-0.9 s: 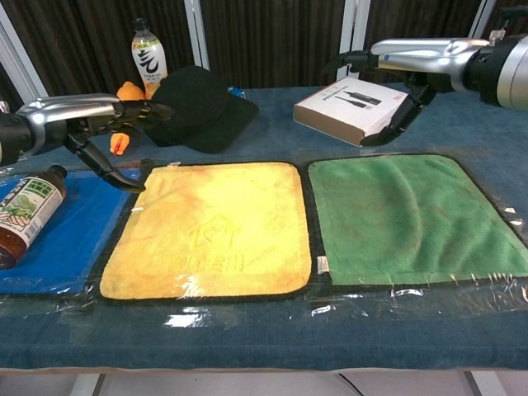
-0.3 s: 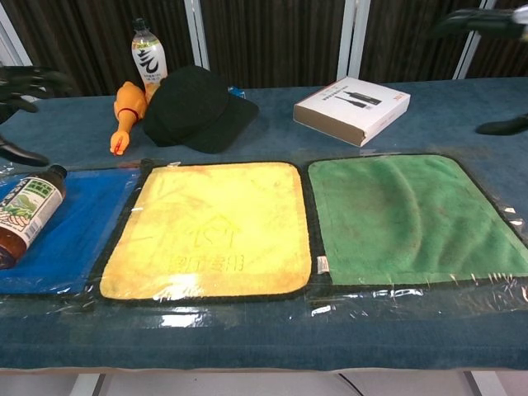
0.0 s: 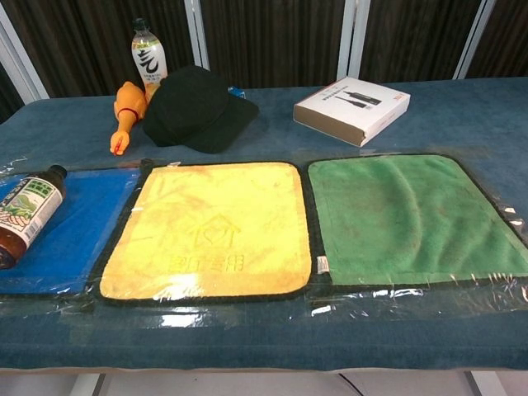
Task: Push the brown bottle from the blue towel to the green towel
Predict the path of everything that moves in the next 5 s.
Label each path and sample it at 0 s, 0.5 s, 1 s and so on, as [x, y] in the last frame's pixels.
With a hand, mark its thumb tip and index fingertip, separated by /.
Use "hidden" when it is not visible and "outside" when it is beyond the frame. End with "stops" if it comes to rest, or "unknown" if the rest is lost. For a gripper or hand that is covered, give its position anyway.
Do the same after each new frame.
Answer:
brown tea bottle: [26, 215] [26, 215] [26, 215] [31, 215] [37, 216] [65, 217] [96, 218] [144, 216] [169, 216] [199, 214] [235, 212]
left hand: outside outside outside [4, 174]/[0, 183] [12, 186]/[4, 191] [36, 196]/[29, 198] [67, 201]/[61, 204] [104, 204]/[99, 207] [134, 199]/[131, 202] [169, 190]/[166, 196] [207, 190]/[200, 196]

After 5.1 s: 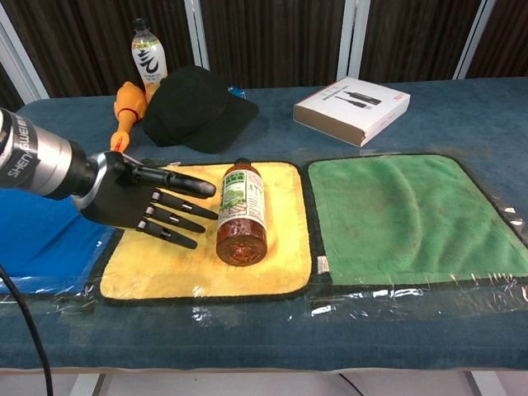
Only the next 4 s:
brown tea bottle: [243, 211] [262, 210] [295, 207] [323, 205] [350, 203] [384, 201] [407, 199] [394, 200] [394, 200]
left hand: [215, 191]/[207, 196] [237, 177]/[225, 188] [271, 181]/[257, 192] [300, 176]/[281, 189] [334, 176]/[309, 190] [375, 180]/[344, 193] [406, 173]/[374, 179] [292, 146]/[290, 71] outside

